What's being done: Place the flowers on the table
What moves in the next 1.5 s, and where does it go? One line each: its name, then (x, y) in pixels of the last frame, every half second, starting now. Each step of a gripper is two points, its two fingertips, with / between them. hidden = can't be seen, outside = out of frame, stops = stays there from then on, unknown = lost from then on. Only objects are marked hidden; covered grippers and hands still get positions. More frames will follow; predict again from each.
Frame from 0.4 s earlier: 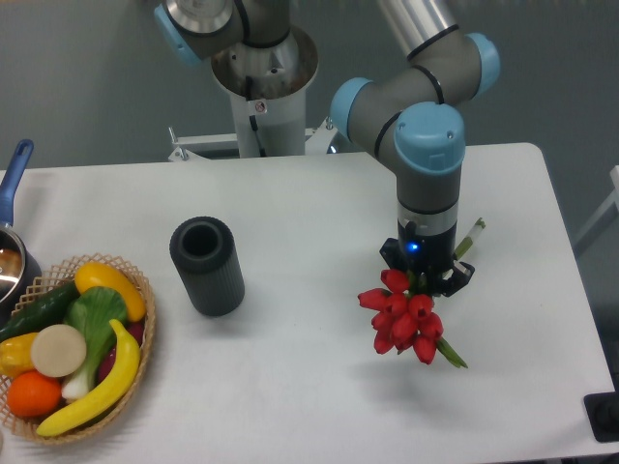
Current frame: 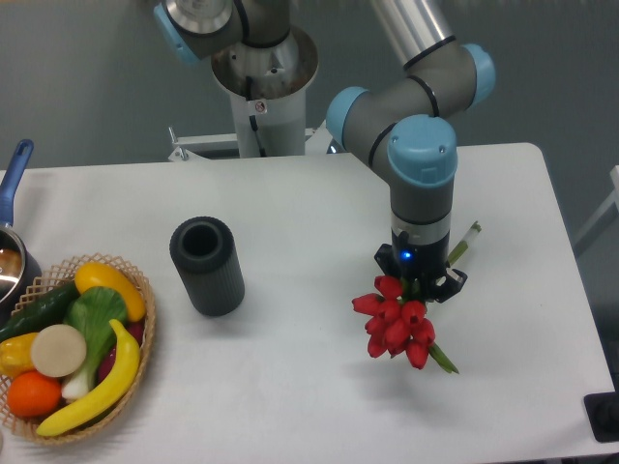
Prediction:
red tulip bouquet: (407, 311) (389, 328) (389, 354) (389, 354)
gripper: (421, 303)/(419, 302) (405, 320)/(394, 315) (421, 338)/(373, 314) (460, 318)/(407, 299)

